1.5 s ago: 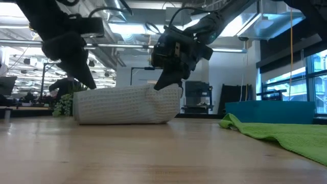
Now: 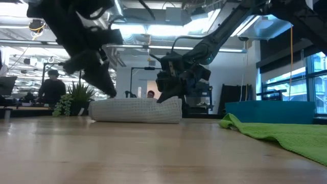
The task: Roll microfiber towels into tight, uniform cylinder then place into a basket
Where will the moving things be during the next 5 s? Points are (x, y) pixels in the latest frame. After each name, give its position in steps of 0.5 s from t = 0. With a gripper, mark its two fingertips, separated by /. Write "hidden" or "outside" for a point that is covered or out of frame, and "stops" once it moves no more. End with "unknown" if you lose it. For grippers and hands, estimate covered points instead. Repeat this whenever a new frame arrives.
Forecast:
white waffle towel: (136, 110) (139, 111) (142, 111) (145, 110) (144, 108) (143, 108) (145, 109) (148, 110) (148, 111) stops
robot's left gripper: (115, 94)/(114, 96) (120, 99)/(121, 102) (122, 102)/(123, 105) (125, 107)/(126, 110) (124, 93)/(123, 94) (128, 91)/(126, 91) (129, 103)/(128, 105) (120, 114)/(119, 115) (115, 121)/(114, 123) (113, 124)/(112, 125) (113, 124)/(112, 125)
robot's right gripper: (159, 103)/(159, 104) (158, 102)/(159, 104) (158, 102)/(158, 104) (160, 103)/(160, 104) (166, 89)/(166, 90) (166, 90)/(166, 92) (167, 92)/(167, 94) (167, 92)/(167, 94) (166, 94)/(166, 97) (163, 99)/(163, 106) (165, 93)/(167, 103)

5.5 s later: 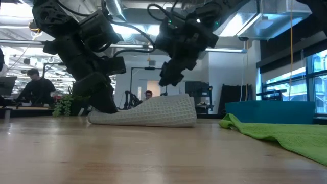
robot's left gripper: (113, 124)/(112, 125) (113, 124)/(112, 125) (113, 124)/(113, 125) (115, 123)/(115, 124) (119, 121)/(118, 122) (122, 119)/(122, 120) stops
robot's right gripper: (167, 76)/(162, 84) (163, 114)/(160, 117) (164, 105)/(160, 107) (177, 96)/(172, 97) (178, 74)/(172, 76) (169, 81)/(164, 80) (168, 89)/(163, 88) (164, 85)/(161, 85) (166, 88)/(161, 87) (162, 85)/(158, 84) (164, 92)/(159, 88)

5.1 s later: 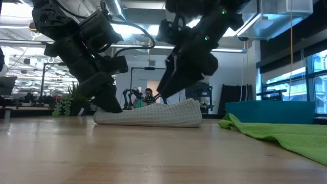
white waffle towel: (151, 115) (152, 115) (151, 115) (149, 115) (148, 114) (148, 113) (147, 113) (146, 112) (146, 112) (145, 112) (152, 106)
robot's left gripper: (123, 118)/(123, 118) (124, 117)/(125, 117) (125, 117)/(125, 117) (125, 117)/(125, 117) (125, 117)/(125, 117) (125, 117)/(125, 117) (125, 117)/(125, 117) (125, 116)/(125, 117) (124, 117)/(125, 117) (128, 106)/(128, 106) (121, 71)/(121, 69)
robot's right gripper: (163, 96)/(159, 91) (159, 108)/(155, 101) (157, 123)/(154, 118) (156, 135)/(150, 130) (159, 137)/(155, 133) (156, 135)/(154, 133) (154, 134)/(153, 133) (152, 133)/(151, 132) (152, 133)/(151, 132) (152, 132)/(151, 132) (151, 128)/(151, 128)

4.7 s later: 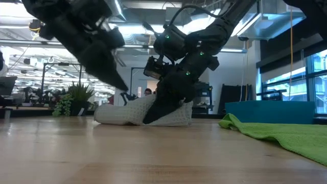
white waffle towel: (144, 111) (157, 102) (176, 68) (224, 47) (259, 56) (257, 82) (256, 93) (256, 101) (258, 105) (258, 107) hidden
robot's left gripper: (127, 91)/(127, 90) (118, 64)/(117, 61) (114, 56)/(112, 54) (116, 55)/(115, 53) (119, 57)/(119, 57) (126, 56)/(126, 57) (129, 52)/(129, 52) stops
robot's right gripper: (151, 132)/(151, 132) (160, 119)/(159, 119) (173, 75)/(173, 75) (217, 51)/(218, 51) (250, 56)/(252, 55) (244, 87)/(246, 87) (246, 98)/(248, 98) (246, 106)/(248, 106) (245, 112)/(247, 112) (242, 114)/(247, 114) (238, 113)/(248, 115)

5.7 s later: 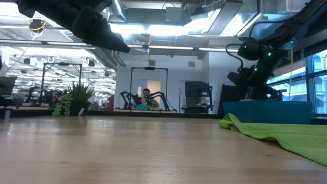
green microfiber towel: (287, 135) (287, 135) (287, 135) (287, 135) (287, 135) (287, 135) (287, 135) (286, 136) (272, 136) (248, 133) (225, 128)
robot's left gripper: (129, 51)/(129, 50) (129, 51)/(129, 50) (143, 47)/(144, 45) (197, 75)/(199, 75) (210, 105)/(214, 104) (219, 113)/(224, 112) (217, 122)/(223, 121) (218, 128)/(222, 128) (208, 121)/(208, 121) (158, 106)/(158, 106) (145, 105)/(145, 106)
robot's right gripper: (235, 104)/(246, 107) (234, 86)/(244, 91) (233, 63)/(239, 68) (234, 46)/(232, 51) (248, 37)/(237, 42) (255, 37)/(240, 42) (255, 37)/(240, 42) (255, 37)/(240, 42) (258, 40)/(242, 46) stops

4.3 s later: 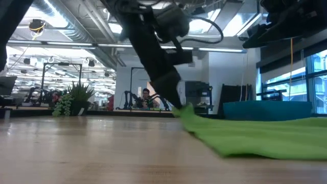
green microfiber towel: (260, 136) (231, 130) (224, 128) stops
robot's left gripper: (180, 107)/(180, 107) (145, 106)/(145, 106) (146, 105)/(145, 107) (152, 87)/(152, 89) (146, 80)/(142, 80) (149, 79)/(146, 79) (145, 111)/(140, 113) (142, 127)/(137, 130) stops
robot's right gripper: (259, 41)/(243, 47) (258, 41)/(244, 48) (258, 41)/(244, 48) (259, 41)/(244, 48) (264, 45)/(247, 51) (304, 58)/(276, 66) outside/(302, 101) outside/(301, 120) outside/(316, 129) outside/(312, 136) outside/(310, 140)

